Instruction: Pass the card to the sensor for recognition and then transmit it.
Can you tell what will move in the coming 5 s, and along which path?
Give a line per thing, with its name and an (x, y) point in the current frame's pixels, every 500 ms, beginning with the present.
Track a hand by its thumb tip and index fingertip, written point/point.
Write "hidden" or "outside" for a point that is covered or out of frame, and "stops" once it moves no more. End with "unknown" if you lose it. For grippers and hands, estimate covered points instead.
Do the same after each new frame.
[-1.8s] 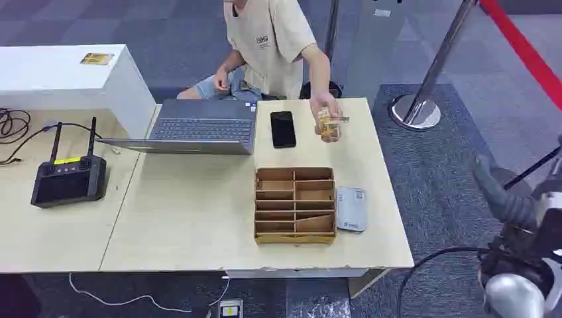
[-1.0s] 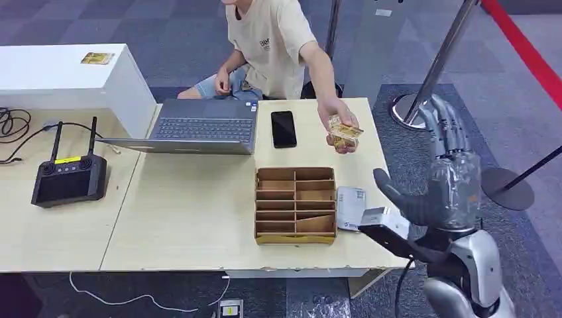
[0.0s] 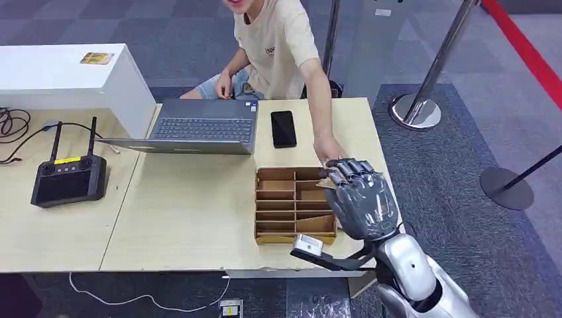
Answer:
gold card: (335, 183) (343, 180) (351, 177) (364, 158) (366, 158) (357, 177) (350, 188) (342, 187) (338, 189) (338, 185) (335, 177)
wooden compartment organizer: (295, 206) (295, 206) (295, 206) (295, 206) (295, 206) (295, 206) (295, 206) (293, 207) (290, 209) (287, 210) (284, 212)
five-fingered robot hand: (330, 191)/(323, 172) (338, 182)/(332, 167) (346, 173)/(341, 161) (365, 148)/(361, 138) (367, 149)/(367, 139) (356, 170)/(358, 159) (346, 183)/(350, 168) (334, 184)/(337, 171) (329, 186)/(332, 174) (331, 180)/(333, 167) (331, 171)/(330, 159)
human hand on the right: (342, 171)/(328, 171) (300, 133)/(290, 138) (258, 95)/(252, 105) (243, 83)/(238, 94) (243, 85)/(238, 96) (242, 85)/(237, 95) (241, 85)/(236, 95) (239, 86)/(233, 94) (238, 86)/(231, 95) (239, 83)/(230, 90) (238, 78)/(230, 80)
human hand on the left: (228, 93)/(223, 98) (235, 92)/(230, 98) (242, 90)/(238, 97) (247, 90)/(242, 97) stops

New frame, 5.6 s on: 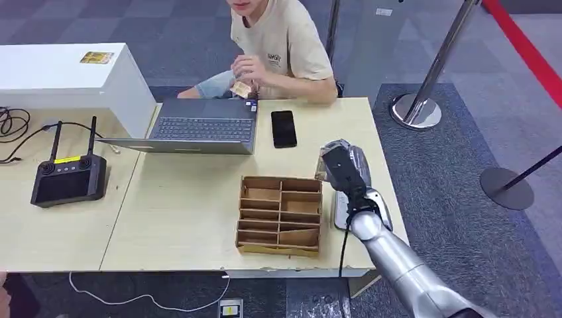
gold card: (329, 166) (352, 183) (365, 193) (365, 198) (361, 208) (362, 209) (363, 185) (367, 160) (367, 149) (353, 131) (338, 115)
wooden compartment organizer: (279, 215) (280, 214) (284, 207) stops
five-fingered robot hand: (329, 160)/(326, 150) (352, 177)/(353, 166) (365, 187)/(367, 176) (366, 193)/(368, 183) (363, 204)/(366, 195) (363, 205)/(367, 194) (364, 177)/(367, 164) (370, 148)/(366, 138) (372, 136)/(366, 127) (354, 117)/(350, 107) (331, 107)/(322, 91)
human hand on the right: (237, 72)/(232, 67) (277, 158)/(273, 170) (282, 166)/(275, 177) (283, 167)/(276, 177) (284, 166)/(278, 177) (285, 165)/(279, 177) (291, 133)/(289, 144) (326, 126)/(322, 141) (342, 130)/(338, 152) (347, 138)/(343, 163) (343, 137)/(338, 161)

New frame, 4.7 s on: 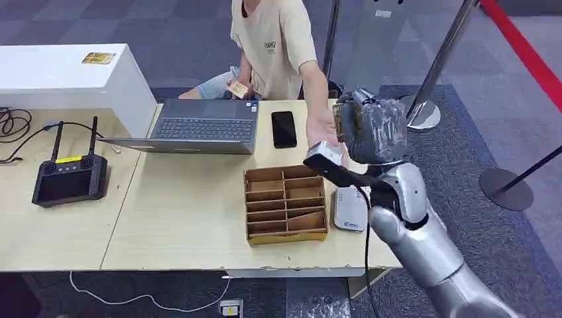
gold card: (346, 122) (335, 116) hidden hidden (253, 167) (264, 153) (285, 104) (278, 104) (283, 130) (297, 173) (307, 207)
stack of gold cards: (237, 89) (238, 89) (238, 90) (239, 90) (239, 90) (240, 89) (241, 88) (248, 86) (251, 88) (251, 93) (252, 97)
five-fingered robot hand: (345, 108)/(342, 98) (327, 110)/(317, 95) (315, 127)/(320, 93) (305, 141)/(327, 88) (306, 133)/(338, 82) (331, 123)/(363, 73) (369, 186)/(357, 130) (395, 213)/(374, 154) (388, 222)/(380, 162) (358, 220)/(378, 160) (335, 219)/(374, 160)
human hand on the right: (348, 141)/(345, 165) (342, 138)/(338, 162) (326, 134)/(314, 153) (299, 135)/(281, 148) (261, 160)/(248, 167) (267, 147)/(260, 152) (284, 94)/(284, 109) (283, 97)/(279, 106) (289, 123)/(283, 130) (300, 165)/(292, 174) (301, 192)/(293, 202)
human hand on the left: (242, 86)/(229, 87) (243, 87)/(230, 87) (244, 87)/(231, 88) (244, 88)/(231, 89) (244, 88)/(231, 89) (245, 87)/(233, 88) (248, 86)/(238, 91) (247, 86)/(239, 93) (247, 88)/(239, 95) stops

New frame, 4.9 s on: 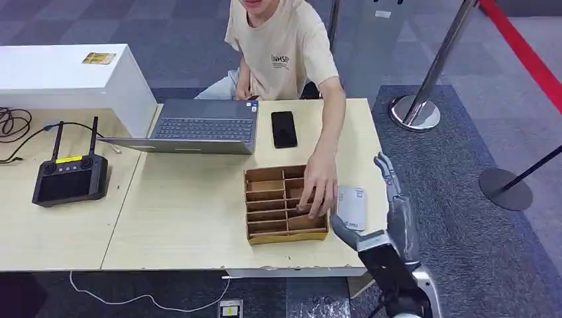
gold card: (307, 207) (307, 206) (315, 208) (317, 209) (318, 209) (319, 209) (319, 209) (319, 209) (319, 209) (319, 208) (319, 203)
five-fingered robot hand: (335, 219)/(377, 159) (336, 219)/(364, 162) (320, 210)/(343, 150) (314, 219)/(329, 163) (308, 229)/(315, 176) (309, 229)/(312, 178) (309, 226)/(313, 174) (312, 219)/(313, 176) (313, 215)/(312, 180) (314, 210)/(310, 193) (314, 209)/(309, 199)
human hand on the right: (309, 199)/(300, 208) (270, 167)/(263, 178) (278, 167)/(272, 177) (290, 156)/(288, 166) (303, 145)/(304, 155) (303, 144)/(306, 154) (301, 146)/(304, 158) (300, 147)/(302, 158) stops

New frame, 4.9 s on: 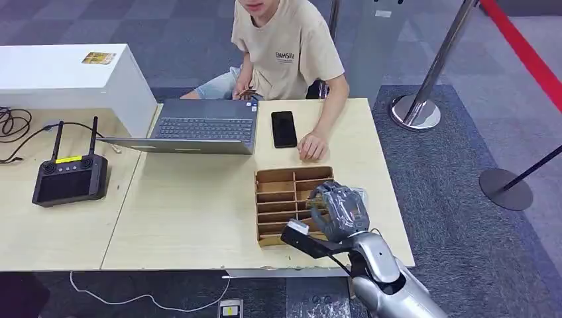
gold card: (319, 203) (318, 202) (316, 203) (316, 207) (317, 212) (319, 208) (319, 208) (314, 205) (313, 165) (315, 115) hidden
stack of gold cards: (249, 93) (249, 94) (249, 94) (249, 95) (249, 96) (241, 92) (221, 84) (256, 77) (398, 103) (417, 118) (426, 101)
five-fingered robot hand: (314, 208)/(309, 200) (314, 211)/(310, 195) (314, 213)/(311, 193) (315, 214)/(312, 196) (316, 216)/(315, 200) (316, 212)/(314, 203) (316, 211)/(314, 203) (315, 208)/(314, 200) (318, 170)/(318, 161) (324, 119)/(323, 109) (327, 107)/(320, 94)
human hand on the right: (299, 148)/(301, 159) (298, 153)/(297, 166) (298, 176)/(302, 191) (297, 195)/(304, 211) (294, 202)/(301, 218) (257, 130)/(253, 140) (230, 100)/(228, 108) (261, 76)/(256, 83) (391, 100)/(404, 101) (408, 112)/(423, 114) (416, 96)/(432, 96)
human hand on the left: (243, 90)/(235, 97) (244, 91)/(237, 98) (245, 91)/(237, 98) (245, 92)/(237, 99) (245, 93)/(237, 99) (230, 83)/(223, 92) (194, 57)/(188, 75) (109, 18)/(98, 34) (39, 3)/(22, 9) (30, 1)/(13, 8) (12, 4)/(3, 13)

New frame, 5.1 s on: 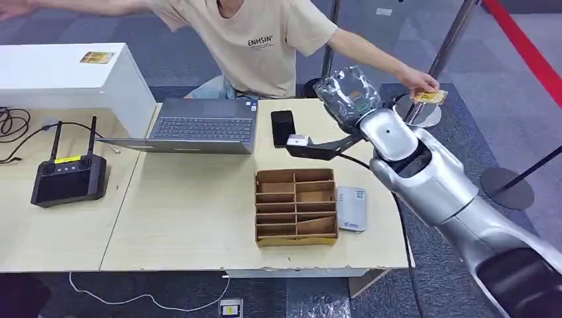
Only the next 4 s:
gold card: hidden hidden hidden hidden hidden hidden hidden (183, 64) (100, 48)
stack of gold cards: (429, 97) (421, 86) (331, 71) (222, 54) (214, 73) (210, 80) stops
five-fingered robot hand: (328, 107)/(320, 93) (320, 126)/(309, 114) (320, 130)/(308, 118) (322, 131)/(311, 119) (322, 130)/(311, 118) (320, 131)/(310, 115) (309, 134)/(306, 97) (319, 146)/(329, 81) (352, 162)/(369, 90)
human hand on the right: (418, 91)/(435, 91) (407, 84)/(425, 81) (325, 70)/(333, 72) (225, 54)/(220, 62) (280, 86)/(275, 96) (332, 112)/(323, 119) (296, 95)/(288, 102) (185, 63)/(179, 64) (100, 48)/(91, 41)
human hand on the left: (8, 4)/(0, 14) (4, 13)/(0, 24) (103, 30)/(99, 41) (228, 49)/(222, 62) (220, 71)/(210, 73) (216, 79)/(206, 81) stops

